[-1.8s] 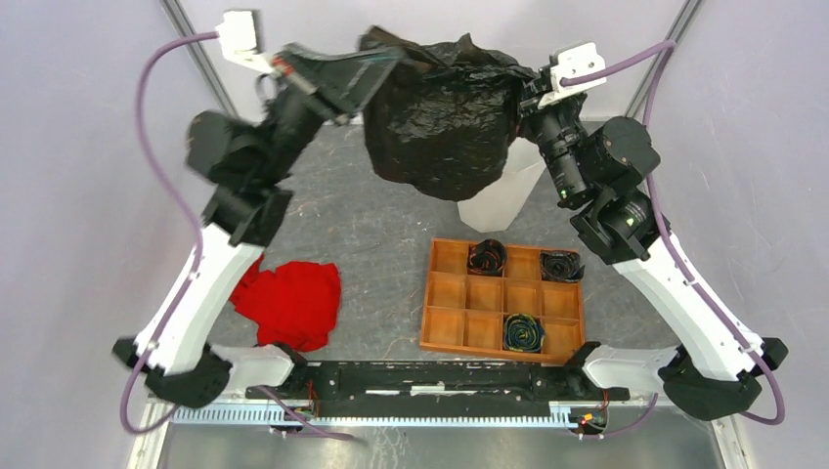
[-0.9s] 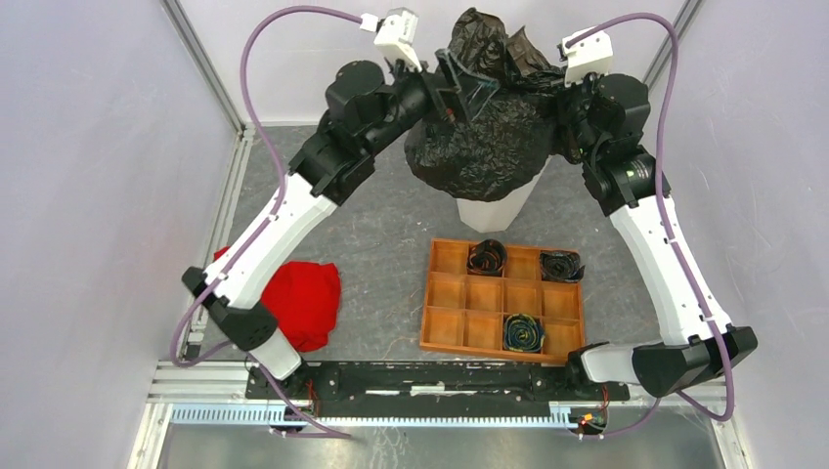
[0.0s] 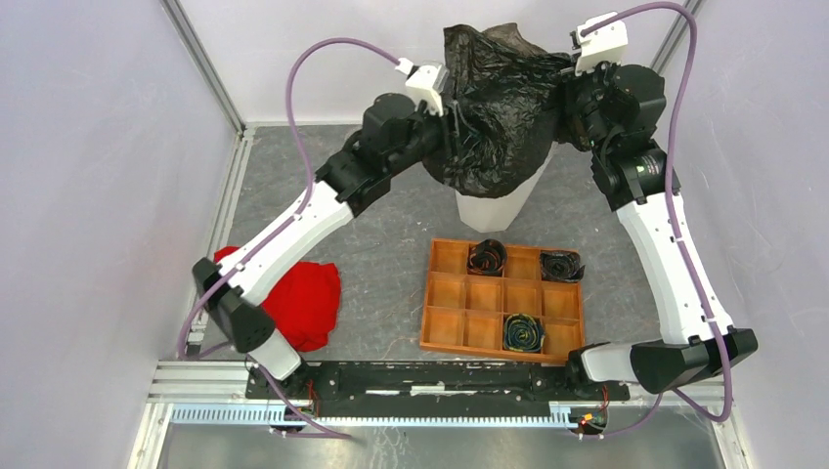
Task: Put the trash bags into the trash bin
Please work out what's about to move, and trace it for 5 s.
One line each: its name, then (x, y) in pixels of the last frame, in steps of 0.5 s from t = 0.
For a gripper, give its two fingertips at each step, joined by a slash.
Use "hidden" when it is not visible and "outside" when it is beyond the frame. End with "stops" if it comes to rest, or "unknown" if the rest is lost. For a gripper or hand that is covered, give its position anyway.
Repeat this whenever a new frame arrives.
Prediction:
black trash bag: (497, 110) (505, 97) (501, 97) (501, 100) (503, 105) (498, 114) (485, 121) (476, 130) stops
white trash bin: (501, 165) (501, 165) (501, 165) (500, 165) (499, 165) (490, 165) (485, 167) stops
robot's left gripper: (465, 131)/(480, 135) (502, 105)/(519, 108) (483, 106)/(518, 113) (426, 110)/(466, 118) (481, 133)/(488, 135) (473, 137)/(492, 139) (453, 123)/(489, 125) (392, 147)/(432, 148) (384, 153)/(423, 154) (414, 133)/(438, 121) (445, 137)/(454, 129)
robot's right gripper: (575, 65)/(575, 65) (571, 56)/(571, 56) (561, 72)/(561, 72) (559, 81)/(559, 81) (559, 80)/(559, 80) (535, 96)/(535, 96) (499, 103)/(499, 103) (474, 130)/(474, 130) (478, 155)/(478, 155) (492, 133)/(492, 133) (491, 140)/(491, 140)

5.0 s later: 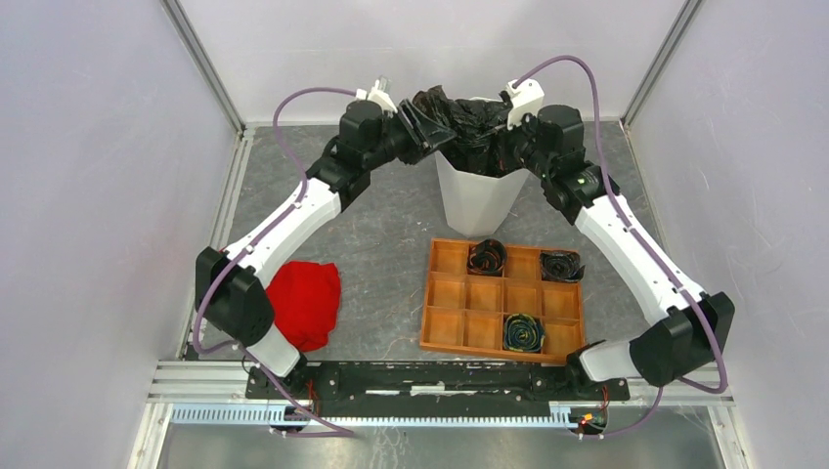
robot's left gripper: (445, 141)/(454, 133) (449, 143)/(458, 133) (459, 137)/(459, 137) (454, 139)/(454, 139) (446, 154)/(446, 154) (445, 156)/(445, 156) (445, 158)/(445, 158) (440, 170)/(440, 170) (434, 193)/(434, 193) (408, 179)/(434, 173) (404, 123)/(440, 120)
robot's right gripper: (491, 139)/(491, 139) (490, 141)/(490, 141) (491, 147)/(500, 142) (502, 153)/(536, 135) (483, 128)/(517, 104) (458, 124)/(478, 107) (454, 118)/(462, 112) (479, 82)/(479, 82) (482, 73)/(482, 73) (494, 76)/(525, 63) (495, 116)/(531, 91)

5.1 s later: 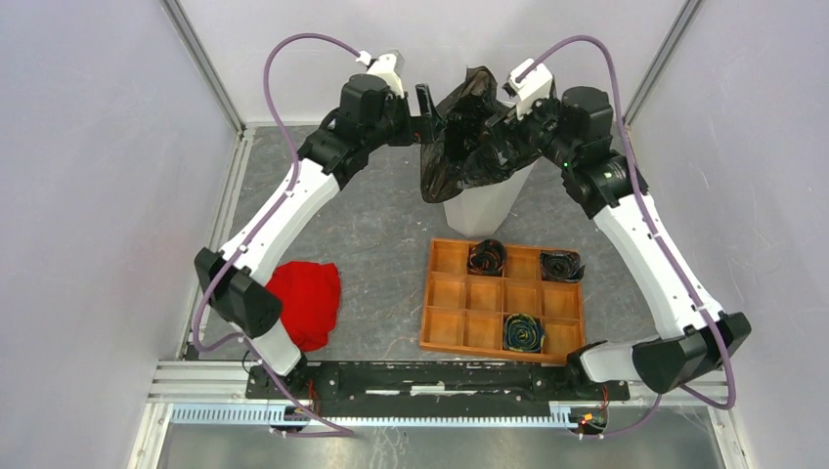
black trash bag: (475, 140) (478, 135) (482, 125) (482, 121) (483, 132) (483, 131) (479, 132) (479, 132) (481, 132) (482, 145) (482, 135)
robot's left gripper: (408, 125)/(443, 123) (427, 114)/(444, 113) (431, 93)/(431, 93) (432, 105)/(432, 105) (427, 151)/(427, 151) (408, 137)/(417, 128) (371, 140)/(395, 124) (380, 139)/(400, 120) (385, 141)/(400, 119) (404, 135)/(422, 112) (398, 137)/(417, 113)
robot's right gripper: (487, 131)/(520, 106) (495, 121)/(507, 115) (524, 92)/(524, 92) (533, 113)/(534, 114) (527, 148)/(529, 150) (557, 129)/(581, 135) (493, 141)/(519, 118) (474, 130)/(485, 109) (473, 146)/(473, 146) (479, 173)/(493, 148) (475, 145)/(493, 117)

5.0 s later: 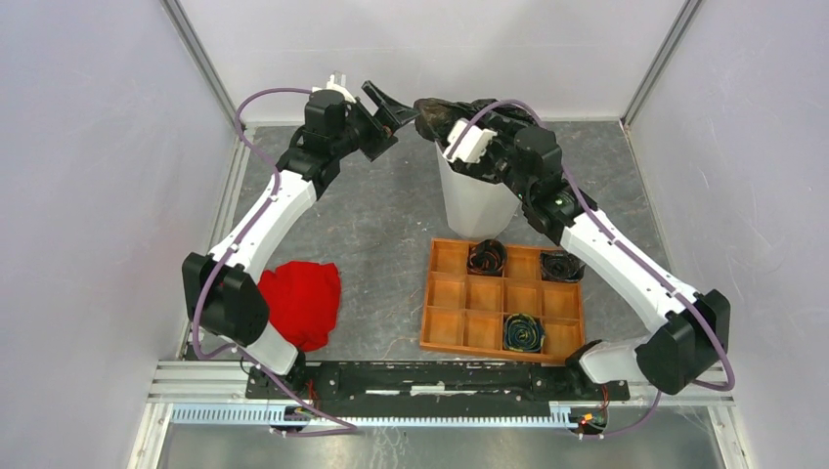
black trash bag: (482, 135) (481, 139) (481, 139) (486, 140) (486, 141) (487, 143) (488, 151) (490, 155) (487, 154) (483, 144) (483, 143)
robot's left gripper: (398, 137)/(417, 113) (392, 141)/(412, 119) (391, 143)/(412, 121) (391, 146)/(411, 125) (396, 154)/(415, 134) (412, 156)/(428, 135) (414, 156)/(430, 136) (423, 153)/(445, 137) (427, 156)/(438, 148) (425, 158)/(436, 150) (399, 154)/(418, 135)
robot's right gripper: (475, 145)/(493, 116) (477, 125)/(489, 103) (472, 125)/(472, 125) (488, 151)/(488, 151) (486, 179)/(486, 179) (483, 184)/(483, 184) (478, 209)/(478, 209) (476, 220)/(477, 217) (490, 222)/(516, 200) (541, 179)/(582, 178) (547, 168)/(564, 176)

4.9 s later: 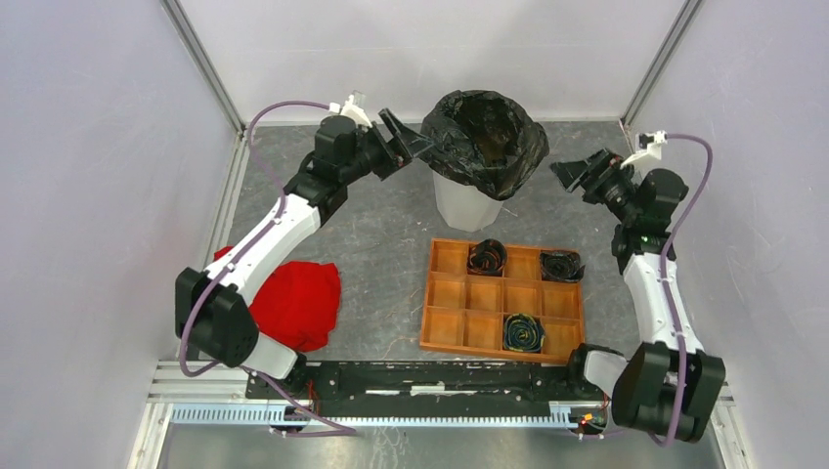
robot's left gripper: (410, 156)/(430, 141) (405, 158)/(415, 133) (413, 152)/(416, 142) (421, 152)/(421, 152) (417, 167)/(417, 167) (416, 177)/(416, 177) (416, 185)/(416, 185) (407, 190)/(407, 190) (405, 193)/(405, 193) (407, 195)/(407, 195) (412, 195)/(412, 195)
robot's right gripper: (550, 164)/(570, 171) (547, 155)/(557, 159) (534, 162)/(541, 164) (525, 166)/(533, 169) (520, 170)/(520, 170) (520, 181)/(520, 181) (517, 188)/(518, 188) (525, 188)/(528, 188) (531, 189)/(545, 191) (535, 143)/(547, 149) (527, 167)/(527, 167)

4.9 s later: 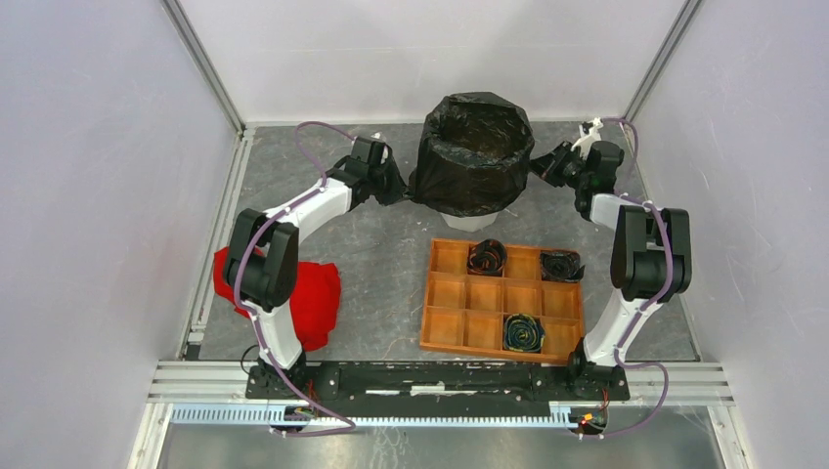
black trash bag: (473, 155) (475, 153) (486, 141) (482, 153) (481, 158) (483, 158) (483, 158) (482, 158) (473, 152) (466, 149) (466, 146)
robot's left gripper: (412, 195)/(412, 195) (412, 194)/(412, 194) (394, 194)/(414, 185) (391, 188)/(413, 178) (394, 189)/(416, 178) (395, 187)/(417, 177) (395, 192)/(417, 181) (393, 189)/(416, 179) (392, 187)/(415, 177) (392, 188)/(415, 177) (386, 181)/(406, 168)
robot's right gripper: (526, 164)/(526, 164) (543, 160)/(554, 164) (574, 79)/(616, 77) (545, 163)/(575, 166) (533, 172)/(561, 176) (542, 124)/(572, 120) (471, 119)/(472, 118) (471, 166)/(471, 166) (472, 180)/(472, 180) (469, 189)/(470, 188) (462, 184)/(475, 171)

